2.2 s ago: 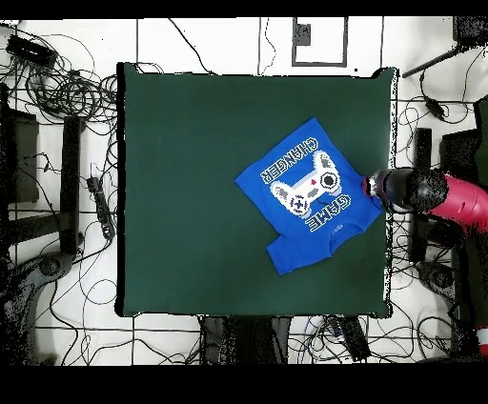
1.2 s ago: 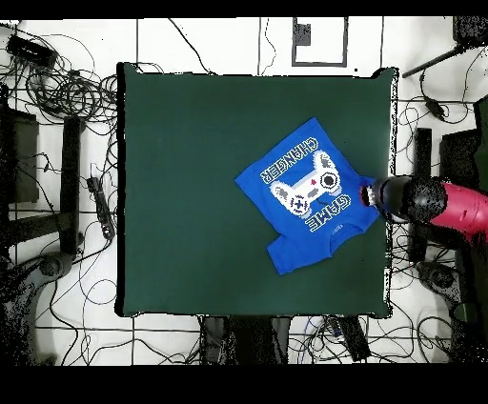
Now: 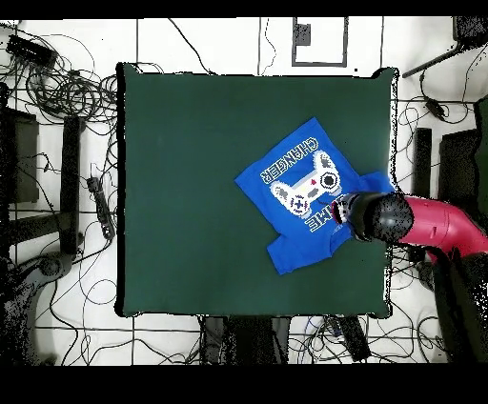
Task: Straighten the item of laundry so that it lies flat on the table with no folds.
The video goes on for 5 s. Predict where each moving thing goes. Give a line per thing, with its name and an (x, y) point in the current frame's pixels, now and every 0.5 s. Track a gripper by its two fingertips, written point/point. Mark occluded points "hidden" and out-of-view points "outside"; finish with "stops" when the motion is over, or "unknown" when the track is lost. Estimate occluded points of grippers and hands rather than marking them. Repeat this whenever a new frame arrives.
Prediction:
gripper: (339, 207)/(354, 203) (327, 210)/(342, 205) (305, 218)/(319, 214) (287, 228)/(301, 225) (282, 237)/(297, 234) (278, 246)/(292, 243) (262, 257)/(276, 254) (253, 270)/(266, 267) (252, 272)/(266, 269) (259, 268)/(273, 266) (264, 263)/(278, 261)

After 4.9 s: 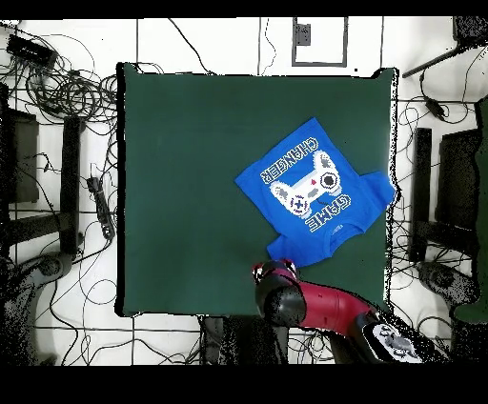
gripper: (264, 263)/(278, 261) (264, 263)/(278, 261) (262, 265)/(276, 263) (262, 264)/(276, 262) (263, 264)/(276, 262) (275, 262)/(275, 262) stops

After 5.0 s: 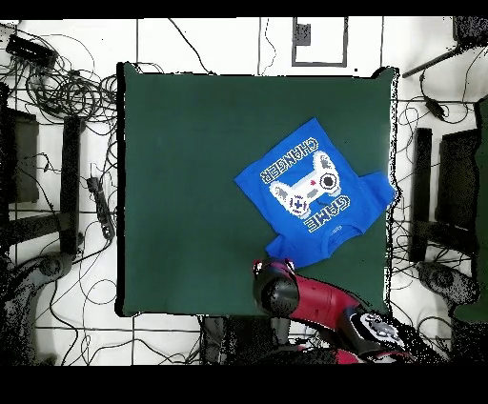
blue printed T-shirt: (310, 199) (310, 199) (310, 199) (307, 203) (300, 211) (296, 215) stops
gripper: (272, 262)/(272, 262) (270, 261)/(270, 261) (270, 261)/(270, 261) (265, 263)/(265, 263) (242, 270)/(242, 270) (239, 270)/(239, 270) (227, 272)/(241, 272) (227, 271)/(241, 271) (238, 267)/(252, 267) (256, 259)/(271, 261) (280, 239)/(295, 241)

